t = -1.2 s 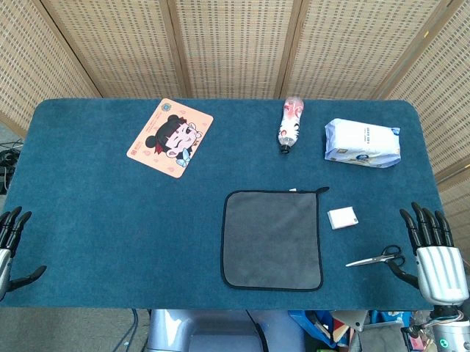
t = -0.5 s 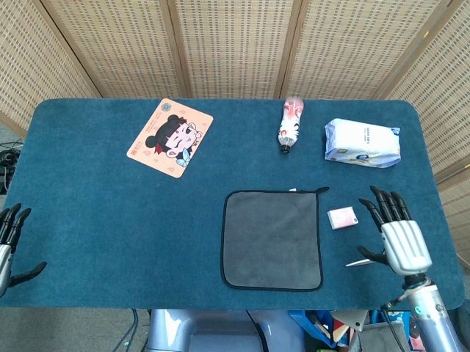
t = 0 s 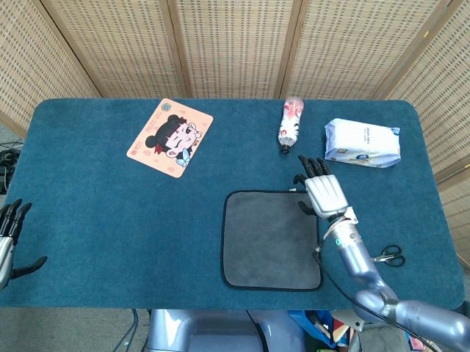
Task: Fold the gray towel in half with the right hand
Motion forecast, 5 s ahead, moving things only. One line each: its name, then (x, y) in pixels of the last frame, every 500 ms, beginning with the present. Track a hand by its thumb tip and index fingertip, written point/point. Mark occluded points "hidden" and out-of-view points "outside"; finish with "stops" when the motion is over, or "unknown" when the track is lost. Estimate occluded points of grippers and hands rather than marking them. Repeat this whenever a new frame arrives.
gray and green towel: (272, 240) (272, 240) (272, 240) (272, 240) (272, 241) (271, 244) (271, 254) (272, 259) (272, 262) (274, 264) (275, 265)
left robot hand: (46, 257)/(31, 204) (40, 254)/(21, 201) (40, 254)/(22, 201) (41, 254)/(23, 201) (41, 254)/(23, 201) (43, 256)/(27, 203) (45, 261)/(29, 207) stops
right robot hand: (299, 202)/(295, 182) (285, 199)/(281, 183) (289, 197)/(284, 188) (290, 196)/(286, 188) (289, 198)/(285, 191) (289, 210)/(285, 203) (284, 231)/(285, 229) (284, 251)/(286, 249) (287, 260)/(290, 259) (290, 269)/(294, 267) (293, 275)/(291, 270)

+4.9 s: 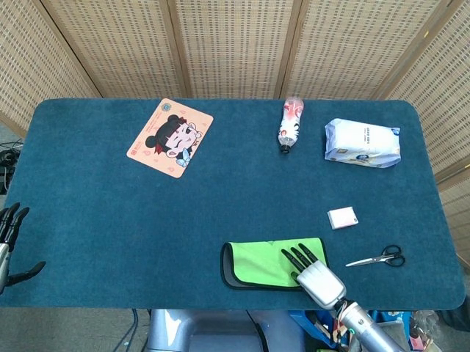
right robot hand: (292, 274)/(295, 272) (295, 279)/(277, 261) (275, 285)/(262, 275) (252, 279)/(244, 274) (248, 276)/(241, 270) (247, 275)/(242, 270) (246, 276)/(242, 272) (245, 280)/(240, 276) (244, 287)/(233, 278) (259, 285)/(234, 258) (275, 273)/(246, 235)

